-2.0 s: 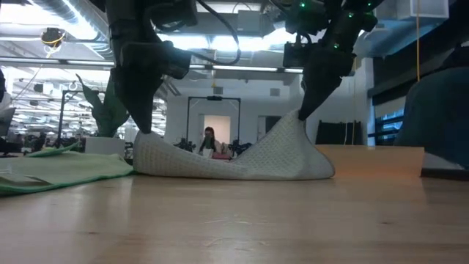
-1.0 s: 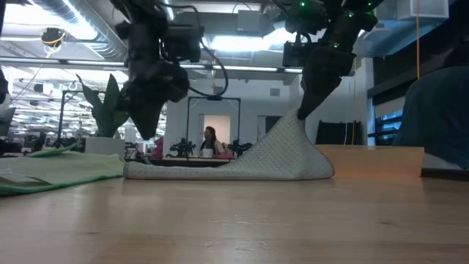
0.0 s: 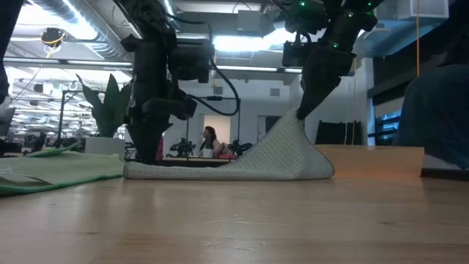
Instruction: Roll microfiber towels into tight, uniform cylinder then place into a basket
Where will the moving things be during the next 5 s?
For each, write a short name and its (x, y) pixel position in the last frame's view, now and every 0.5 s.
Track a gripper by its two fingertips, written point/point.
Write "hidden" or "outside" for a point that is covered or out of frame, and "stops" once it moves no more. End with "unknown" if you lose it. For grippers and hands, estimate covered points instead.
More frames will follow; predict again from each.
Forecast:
gray microfiber towel: (243, 162) (243, 162) (242, 162) (242, 161) (242, 161) (242, 161) (240, 159) (237, 154) (233, 152) (231, 155) (230, 157)
robot's left gripper: (146, 165)/(148, 165) (141, 165)/(141, 165) (142, 154)/(142, 154) (147, 155)/(149, 155) (142, 167)/(144, 168) (141, 168)/(141, 168) (136, 163)/(136, 163) (138, 142)/(138, 142) (144, 139)/(144, 139) (157, 138)/(157, 138) (155, 139)/(155, 139)
robot's right gripper: (300, 119)/(300, 119) (300, 119)/(300, 119) (297, 117)/(297, 117) (296, 116)/(296, 116) (296, 116)/(296, 116) (296, 116)/(296, 116) (296, 117)/(296, 117) (296, 115)/(296, 115) (294, 120)/(294, 120) (291, 138)/(291, 138) (290, 137)/(290, 137)

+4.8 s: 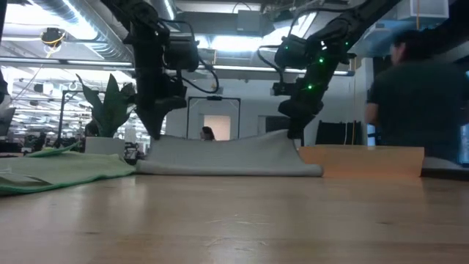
gray microfiber towel: (230, 157) (230, 158) (227, 161) (226, 167) (228, 169) (229, 169) (229, 169) (229, 171) (223, 171) (220, 172) (219, 172)
robot's left gripper: (156, 139)/(156, 139) (156, 139)/(156, 139) (159, 138)/(159, 138) (156, 138)/(160, 139) (163, 140)/(168, 140) (169, 147)/(173, 147) (163, 171)/(166, 172) (160, 178)/(163, 178) (164, 182)/(167, 181) (174, 142)/(178, 140) (144, 157)/(148, 158)
robot's right gripper: (289, 137)/(290, 137) (289, 136)/(289, 136) (287, 136)/(289, 135) (282, 134)/(287, 133) (284, 135)/(287, 140) (294, 157)/(297, 160) (294, 160)/(297, 162) (295, 173)/(299, 172) (289, 169)/(293, 168) (269, 139)/(273, 142) (262, 148)/(264, 152)

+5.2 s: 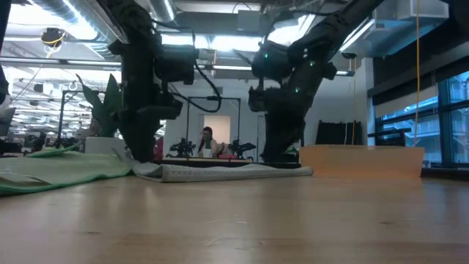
robot's left gripper: (139, 161)/(142, 162) (140, 164)/(143, 163) (147, 162)/(150, 160) (149, 140)/(152, 138) (143, 158)/(147, 158) (142, 175)/(145, 175) (153, 176)/(157, 175) (145, 157)/(149, 155) (97, 174)/(100, 175) (62, 167)/(65, 170) (111, 132)/(115, 131)
robot's right gripper: (265, 162)/(266, 164) (265, 174)/(268, 176) (264, 172)/(268, 173) (264, 150)/(266, 152) (253, 154)/(254, 159) (265, 170)/(267, 172) (268, 171)/(271, 171) (267, 130)/(267, 131) (270, 128)/(268, 129) (279, 132)/(275, 132) (288, 131)/(276, 132)

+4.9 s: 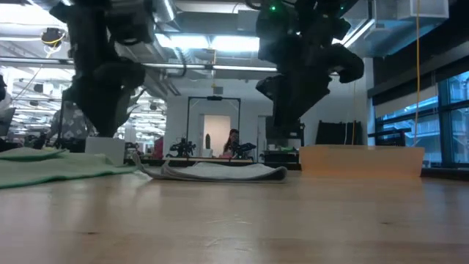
robot's left gripper: (105, 136)/(109, 135) (116, 129)/(118, 127) (117, 129)/(119, 127) (117, 128)/(119, 126) (120, 128)/(122, 126) (151, 109)/(149, 107) (155, 111)/(154, 109) (153, 110)/(152, 109) (156, 132)/(152, 132) (169, 164)/(162, 166) (161, 178)/(153, 181)
robot's right gripper: (287, 126)/(276, 127) (288, 133)/(275, 135) (293, 139)/(270, 141) (288, 178)/(267, 175) (278, 181)/(266, 178) (269, 179)/(268, 179) (267, 178)/(267, 178) stops

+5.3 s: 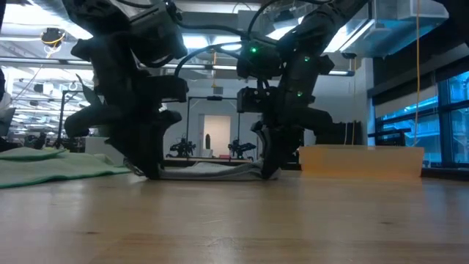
gray microfiber towel: (208, 172) (214, 166) (222, 162) (231, 158) (239, 161) (247, 164) (249, 166) stops
robot's left gripper: (157, 179)/(153, 181) (159, 159)/(159, 159) (179, 141)/(179, 141) (183, 142)/(183, 142) (194, 149)/(194, 149) (203, 160)/(203, 160) stops
robot's right gripper: (265, 178)/(265, 178) (279, 174)/(278, 175) (284, 158)/(284, 159) (282, 162)/(282, 162) (292, 166)/(292, 166) (294, 166)/(294, 166) (291, 166)/(294, 166) (286, 157)/(295, 158) (257, 131)/(263, 140) (264, 162)/(269, 168) (269, 170)/(274, 174)

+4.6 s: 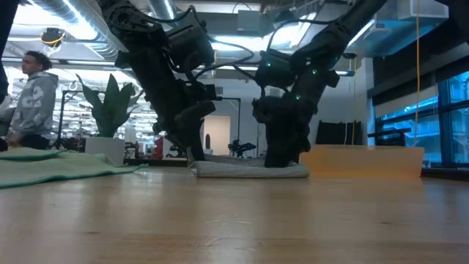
robot's left gripper: (202, 162)/(202, 162) (203, 161)/(203, 161) (202, 156)/(205, 156) (213, 140)/(215, 139) (212, 156)/(214, 156) (212, 156)/(214, 155) (213, 156)/(214, 155) (212, 154)/(211, 156) (212, 154)/(212, 156) (210, 173)/(210, 175) (204, 180)/(204, 181)
robot's right gripper: (268, 168)/(273, 173) (269, 170)/(274, 174) (269, 170)/(274, 174) (267, 167)/(273, 173) (266, 140)/(268, 149) (292, 166)/(283, 162) (298, 176)/(290, 173) (295, 178)/(291, 176) stops

